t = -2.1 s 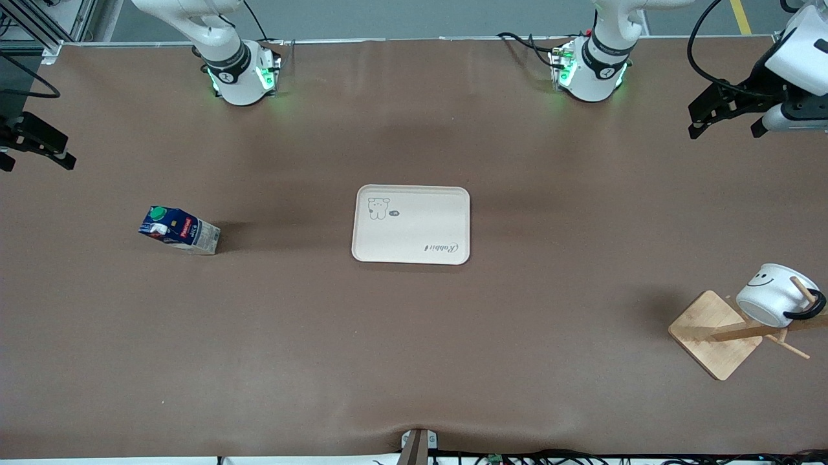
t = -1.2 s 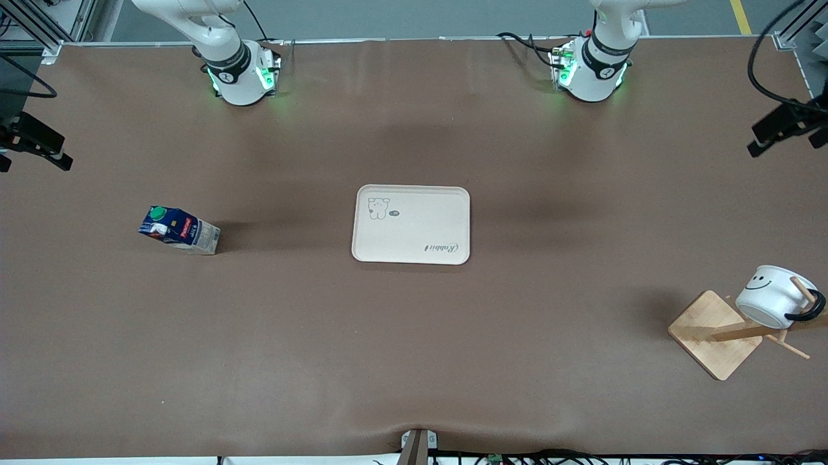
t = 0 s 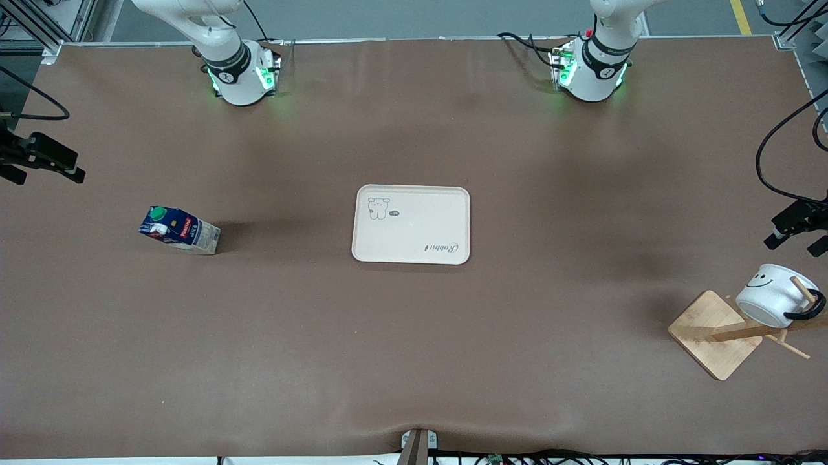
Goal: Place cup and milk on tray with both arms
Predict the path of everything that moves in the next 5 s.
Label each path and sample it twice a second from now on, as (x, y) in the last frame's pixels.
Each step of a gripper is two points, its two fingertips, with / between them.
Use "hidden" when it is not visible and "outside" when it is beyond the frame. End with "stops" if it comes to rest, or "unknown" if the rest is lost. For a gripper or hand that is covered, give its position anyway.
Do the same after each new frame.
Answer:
white smiley cup with black handle: (778, 296) (778, 296) (778, 297) (780, 298) (780, 299) (774, 293) (769, 288) (751, 274) (719, 260) (631, 256) (522, 246)
robot's left gripper: (771, 247)/(811, 253) (766, 263)/(803, 272) (768, 278)/(790, 285) (769, 285)/(776, 288) (765, 286)/(768, 287) (764, 287)/(768, 288) (754, 274)/(757, 275) (733, 256)/(736, 257) (708, 240)/(711, 242) (618, 239)/(621, 240) (511, 228)/(514, 228)
robot's right gripper: (27, 179)/(81, 178) (28, 180)/(82, 179) (33, 185)/(86, 184) (43, 195)/(95, 193) (54, 204)/(104, 203) (68, 210)/(116, 209) (91, 223)/(135, 222) (99, 228)/(141, 228) (102, 229)/(142, 235) (103, 234)/(141, 241) (111, 239)/(149, 245)

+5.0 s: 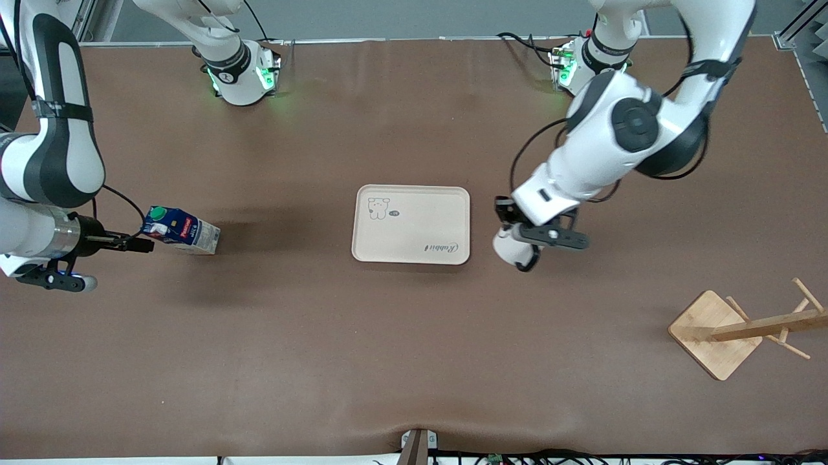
blue and white milk carton: (180, 230) (180, 230) (180, 230) (181, 229) (179, 228) (191, 226) (258, 220) (333, 210) (361, 210) (375, 210) (375, 211)
white smiley cup with black handle: (516, 245) hidden hidden hidden (455, 206) (454, 204) hidden (454, 204) stops
robot's left gripper: (506, 226)/(509, 227) (452, 198)/(455, 198) (434, 194)/(438, 194) (437, 200)/(440, 200) (434, 202)/(445, 201) (420, 209)/(453, 207) (461, 245)/(500, 237) (566, 256)/(609, 241) (651, 231)/(701, 217) (703, 197)/(758, 189) (725, 175)/(784, 169)
robot's right gripper: (111, 239)/(149, 246) (125, 229)/(162, 235) (137, 213)/(173, 217) (145, 225)/(176, 229) (149, 227)/(173, 230) (146, 223)/(172, 224) (233, 216)/(258, 216) (315, 200)/(340, 203) (354, 199)/(377, 203) (352, 201)/(388, 205) (356, 201)/(392, 206)

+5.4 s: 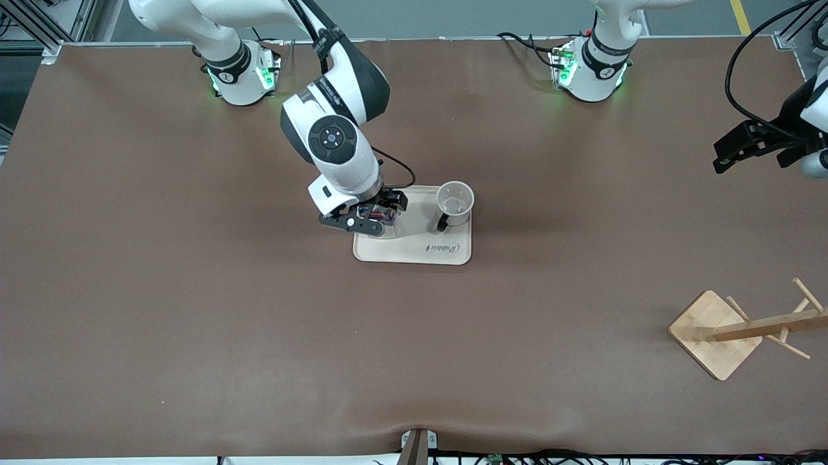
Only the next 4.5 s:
robot's left gripper: (719, 169)/(777, 163) (701, 159)/(759, 156) (696, 154)/(752, 151) (701, 154)/(757, 150) (704, 154)/(760, 150) (705, 153)/(761, 149) (707, 150)/(763, 145) stops
robot's right gripper: (357, 201)/(394, 208) (312, 190)/(354, 202) (277, 198)/(321, 208) (248, 207)/(295, 218) (207, 208)/(259, 213) (137, 212)/(194, 211) (90, 200)/(146, 194) (55, 198)/(110, 195) (29, 203)/(86, 194) (18, 196)/(75, 191)

